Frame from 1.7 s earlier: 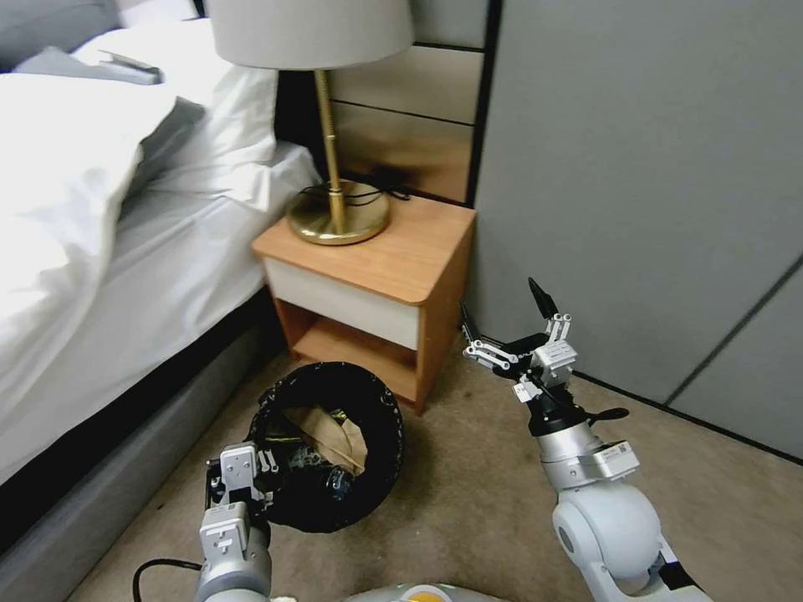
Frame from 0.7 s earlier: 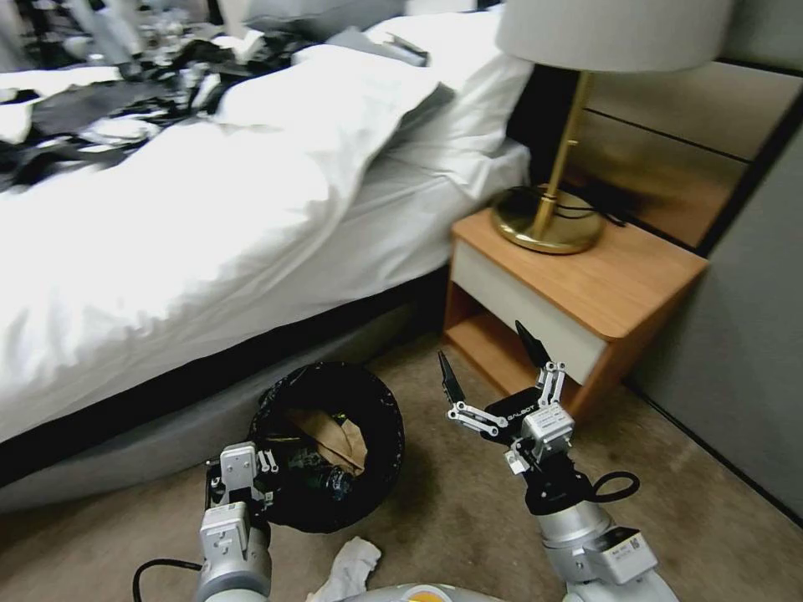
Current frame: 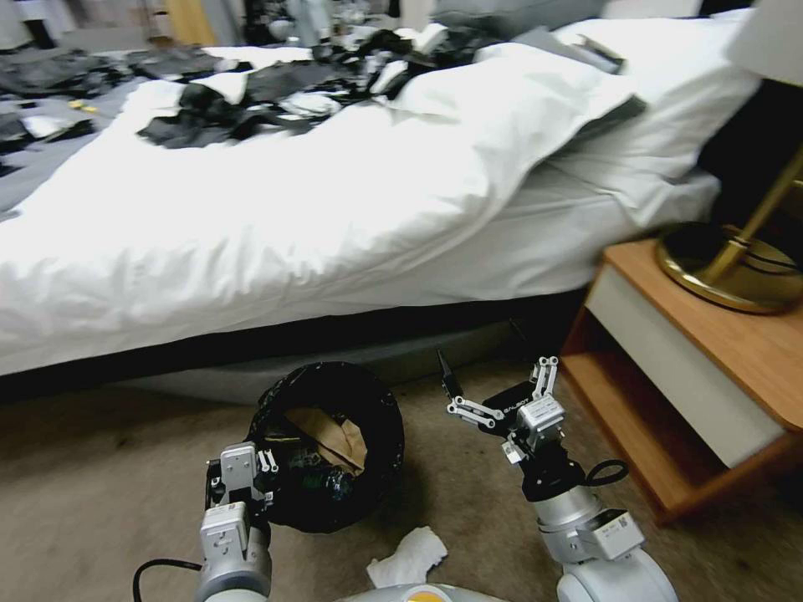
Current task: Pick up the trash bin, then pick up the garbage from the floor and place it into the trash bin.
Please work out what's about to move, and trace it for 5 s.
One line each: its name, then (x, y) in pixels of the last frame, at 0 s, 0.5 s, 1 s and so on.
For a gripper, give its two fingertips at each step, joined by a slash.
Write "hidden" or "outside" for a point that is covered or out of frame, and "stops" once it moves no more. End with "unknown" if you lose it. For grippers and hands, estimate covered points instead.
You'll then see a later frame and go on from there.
trash bin with black liner: (326, 447) (326, 447) (326, 447) (326, 447) (326, 448) (326, 447) (332, 453) (349, 464) (360, 470) (348, 465) (341, 460)
white paper tissue: (409, 561) (435, 562) (446, 562) (444, 532) (438, 454) (436, 415) stops
robot's left gripper: (254, 429)/(255, 429) (253, 429)/(254, 429) (254, 429)/(255, 429) (254, 429)/(255, 429) (254, 429)/(255, 429) (254, 429)/(255, 429) (254, 429)/(255, 429) (290, 438)/(291, 438) (290, 440)/(291, 440) (276, 437)/(277, 437) (269, 434)/(270, 434)
robot's right gripper: (510, 325)/(441, 355) (510, 320)/(442, 348) (514, 318)/(445, 345) (514, 317)/(446, 344) (516, 315)/(447, 342) (518, 311)/(449, 337) (519, 310)/(449, 337) (520, 310)/(450, 336) (522, 308)/(452, 335) (513, 322)/(448, 345) (490, 362)/(440, 380)

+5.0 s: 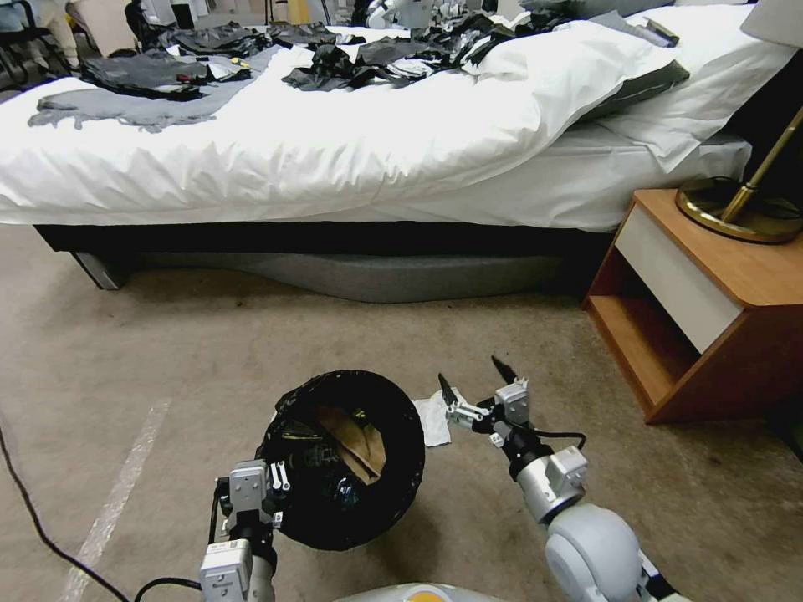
robot's right gripper: (490, 362)/(440, 380) (458, 381)/(417, 400) (441, 388)/(405, 406) (438, 397)/(403, 420) (443, 410)/(410, 435) (456, 409)/(422, 432) (455, 403)/(422, 426) (459, 405)/(427, 427) (456, 403)/(428, 422) (442, 412)/(432, 419) (441, 414)/(441, 414)

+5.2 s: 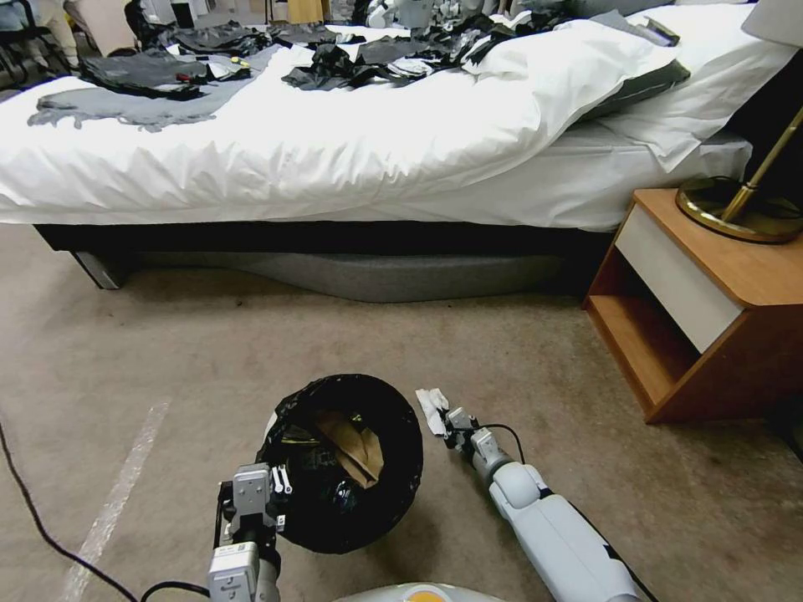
trash bin with black liner: (341, 464) (345, 463) (346, 463) (346, 454) (347, 453) (347, 453) (348, 453) (347, 453) (345, 452) (344, 449) (342, 445)
white paper tissue: (433, 411) (412, 327) (344, 367) (343, 427) (337, 445) (329, 452) (326, 455) (325, 456) (324, 456) (323, 453) (320, 449)
robot's right gripper: (441, 414)/(441, 414) (436, 396)/(436, 396) (409, 312)/(409, 312) (354, 380)/(354, 381) (357, 433)/(349, 445) (368, 417)/(341, 460) (373, 407)/(338, 465) (375, 388)/(337, 447) (471, 317)/(411, 342) (501, 332)/(444, 351) (505, 330)/(447, 348)

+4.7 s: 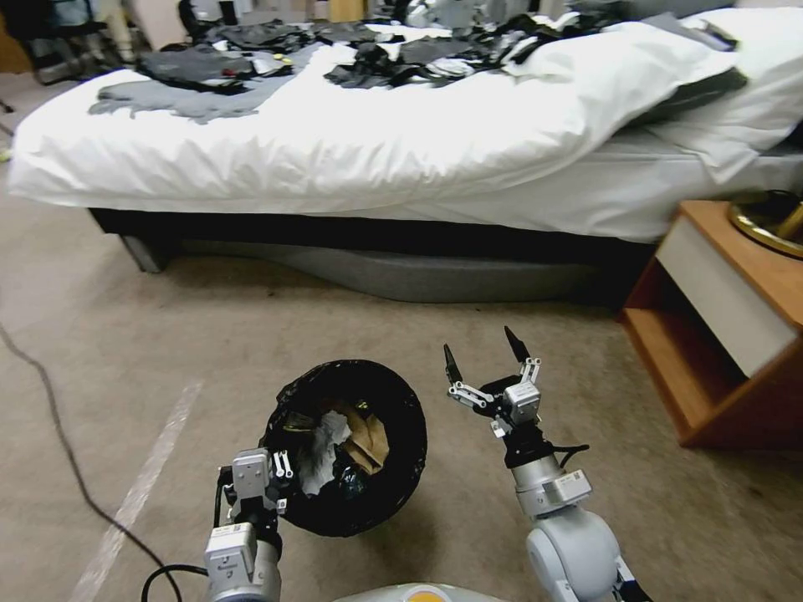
trash bin with black liner: (344, 448) (341, 443) (338, 439) (338, 440) (339, 441) (340, 441) (346, 444) (359, 445) (364, 430) (354, 420) (345, 411)
white paper tissue: (322, 451) (319, 448) (315, 444) (315, 445) (315, 446) (315, 447) (320, 450) (340, 456) (356, 451) (349, 442) (342, 432)
robot's left gripper: (272, 426)/(273, 426) (271, 426)/(272, 426) (267, 422)/(268, 422) (264, 418)/(265, 418) (264, 417)/(265, 417) (263, 418)/(264, 418) (265, 420)/(266, 419) (268, 421)/(269, 421) (286, 429)/(287, 429) (302, 424)/(302, 424) (281, 428)/(295, 422)
robot's right gripper: (504, 332)/(446, 351) (501, 331)/(443, 350) (498, 330)/(440, 350) (497, 331)/(440, 352) (497, 332)/(440, 353) (497, 334)/(440, 355) (491, 337)/(434, 359) (488, 337)/(432, 360) (489, 337)/(432, 360) (488, 341)/(431, 366) (481, 343)/(424, 370)

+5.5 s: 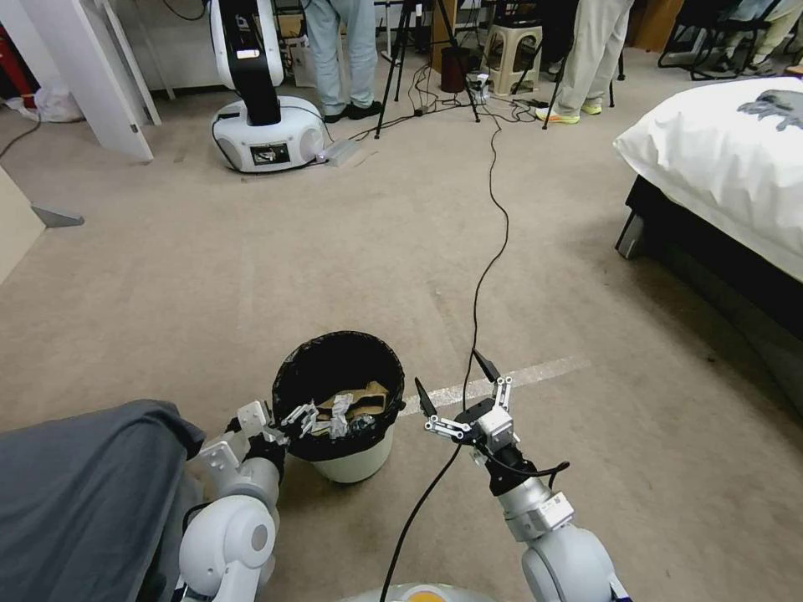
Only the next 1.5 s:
robot's left gripper: (269, 423)/(309, 404) (267, 421)/(313, 398) (262, 409)/(311, 388) (255, 405)/(319, 403)
robot's right gripper: (477, 347)/(422, 375) (475, 351)/(420, 379) (472, 352)/(417, 380) (501, 340)/(442, 357)

